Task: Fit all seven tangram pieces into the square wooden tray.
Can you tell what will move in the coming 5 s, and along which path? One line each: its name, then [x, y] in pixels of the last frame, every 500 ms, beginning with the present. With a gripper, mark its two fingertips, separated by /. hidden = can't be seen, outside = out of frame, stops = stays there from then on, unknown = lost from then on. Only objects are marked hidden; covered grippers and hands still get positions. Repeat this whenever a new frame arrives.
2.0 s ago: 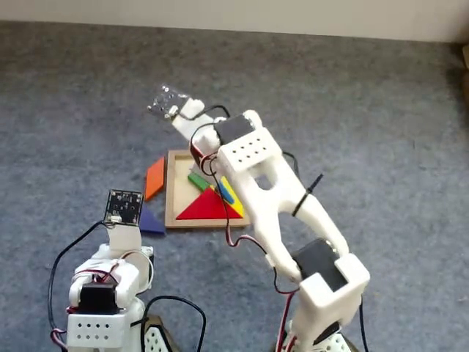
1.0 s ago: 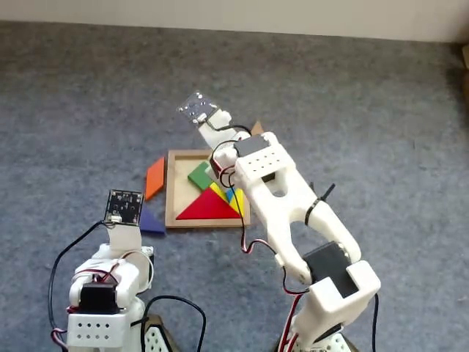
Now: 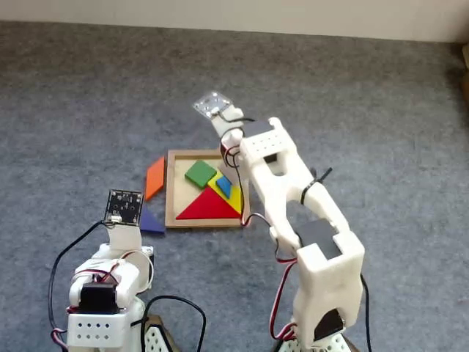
small blue triangle: [225, 186] [228, 187] hidden hidden hidden [229, 188] [225, 180] [208, 174] [208, 173] hidden hidden
right gripper: [235, 183]/[240, 180] [227, 180]/[232, 177] [229, 193]/[234, 189] [230, 202]/[235, 197] [230, 198]/[235, 194] [229, 194]/[234, 190] [226, 184]/[232, 180] [219, 178]/[224, 175] [214, 179]/[220, 175] [205, 184]/[210, 181] [200, 184]/[206, 182]

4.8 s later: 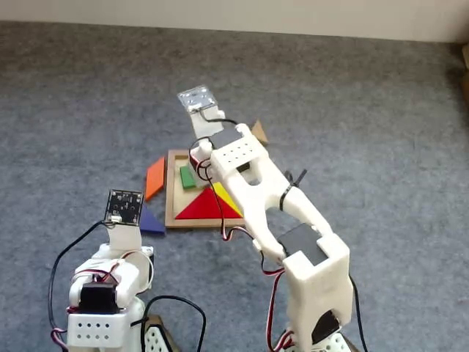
left gripper: [135, 253]/[129, 253] [135, 253]/[129, 253] [135, 253]/[129, 253] [135, 253]/[129, 253] [135, 253]/[129, 253] [135, 253]/[129, 253] [135, 253]/[129, 253] [134, 252]/[128, 252] [127, 240]/[121, 239] [130, 221]/[125, 219] [183, 189]/[177, 184]
right gripper: [201, 186]/[207, 184] [199, 180]/[205, 178] [197, 182]/[203, 180] [198, 185]/[203, 183] [203, 181]/[209, 178] [240, 196]/[246, 193] [282, 221]/[288, 219] [314, 245]/[321, 243] [322, 249]/[328, 248] stops

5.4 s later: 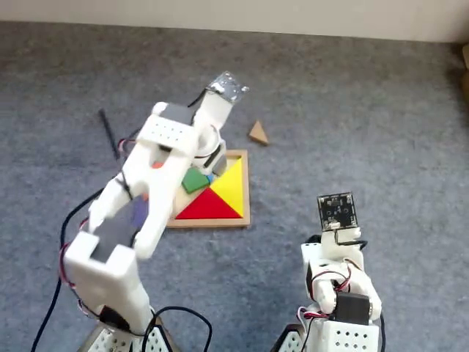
small blue triangle: [210, 168] [210, 169] [200, 173] [204, 173] [203, 174] [201, 171] [207, 173] [215, 176] [214, 166] [207, 161] [210, 173]
green square: [193, 179] [193, 179] [185, 190] [185, 190] [185, 191] [185, 191] [188, 190] [192, 190] stops
left gripper: [218, 175]/[210, 170] [218, 175]/[213, 170] [211, 159]/[199, 155] [215, 168]/[197, 157] [209, 182]/[192, 168] [207, 181]/[192, 169] [214, 181]/[199, 170] [221, 183]/[207, 172] [226, 169]/[207, 163] [215, 160]/[198, 155] [213, 166]/[203, 181]

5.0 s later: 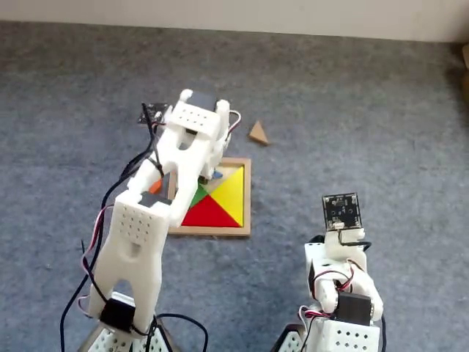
small blue triangle: [210, 173] [216, 170] [220, 171] [221, 172] [219, 171] [218, 171] [218, 171] [218, 171] [220, 171] [221, 170] [224, 169]
green square: [192, 191] [192, 189] [192, 188] [192, 188] [192, 188] [192, 188] [194, 185] [195, 183] [201, 179] [203, 178] [206, 178]
left gripper: [213, 166]/[203, 181] [218, 164]/[208, 179] [224, 164]/[213, 178] [219, 154]/[206, 170] [194, 164]/[170, 170] [180, 179]/[152, 177] [184, 186]/[164, 182] [189, 192]/[177, 187] [200, 195]/[193, 190] [192, 178]/[186, 174] [196, 186]/[190, 181]

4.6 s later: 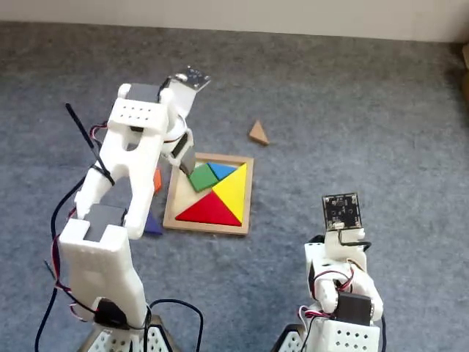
purple triangle: [145, 221] [145, 221] [145, 221] [145, 221] [145, 221] [144, 221] [145, 221] [146, 209] [143, 185] [150, 162] [174, 162]
left gripper: [189, 175]/[183, 170] [198, 188]/[192, 183] [181, 195]/[164, 195] [164, 201]/[136, 206] [155, 216]/[121, 227] [159, 217]/[125, 231] [159, 217]/[127, 232] [159, 205]/[129, 217] [157, 180]/[127, 186] [161, 164]/[141, 156] [183, 171]/[168, 155]

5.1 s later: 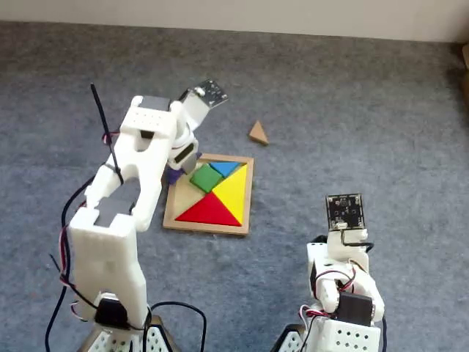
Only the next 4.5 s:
purple triangle: [179, 164] [193, 167] stops
left gripper: [188, 173]/[174, 156] [202, 175]/[188, 158] [197, 170]/[182, 154] [197, 156]/[180, 144] [238, 148]/[208, 141] [259, 142]/[222, 137] [215, 109]/[178, 111] [180, 87]/[141, 94] [171, 86]/[133, 94] [169, 90]/[132, 97]
right gripper: [328, 248]/[335, 247] [328, 248]/[335, 247] [328, 248]/[335, 247] [328, 248]/[335, 247] [328, 248]/[335, 247] [333, 247]/[339, 246] [338, 239]/[344, 239] [327, 202]/[334, 201] [293, 162]/[300, 160] [273, 146]/[285, 143]

